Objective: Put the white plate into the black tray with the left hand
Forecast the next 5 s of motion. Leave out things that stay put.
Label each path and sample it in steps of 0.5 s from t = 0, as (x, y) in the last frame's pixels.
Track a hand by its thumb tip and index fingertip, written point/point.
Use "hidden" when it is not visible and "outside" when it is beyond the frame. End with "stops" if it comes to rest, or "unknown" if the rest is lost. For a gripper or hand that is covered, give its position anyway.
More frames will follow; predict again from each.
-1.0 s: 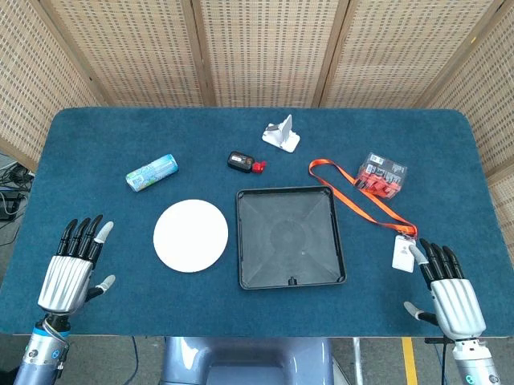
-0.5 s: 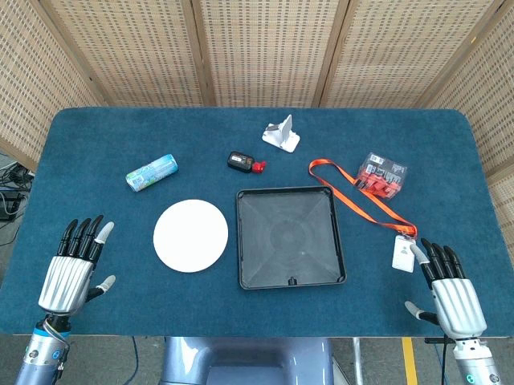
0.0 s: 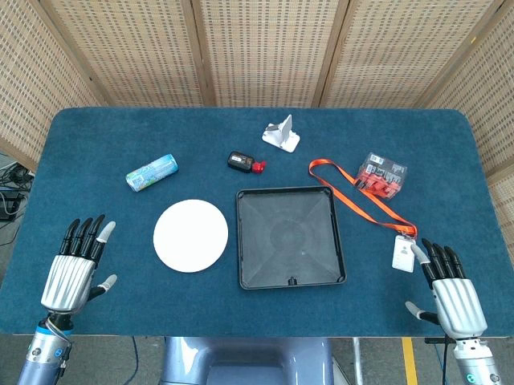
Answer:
white plate: (190, 236) (190, 236) (190, 236) (190, 236) (194, 233) (195, 231) (196, 230) (198, 217) (231, 197) (281, 226) (295, 230)
left robot hand: (115, 277)/(113, 223) (126, 266)/(131, 236) (143, 268)/(153, 241) (160, 269)/(172, 245) (170, 264)/(180, 242) (173, 264)/(183, 242) (177, 257)/(184, 239) (181, 229)/(184, 217) (218, 208)/(222, 195) (268, 229)/(275, 222) (267, 249)/(285, 229)
right robot hand: (407, 304)/(413, 246) (408, 303)/(414, 245) (408, 303)/(414, 245) (408, 303)/(415, 245) (409, 302)/(417, 245) (409, 302)/(417, 244) (409, 302)/(416, 244) (408, 302)/(415, 244) (415, 300)/(424, 242) stops

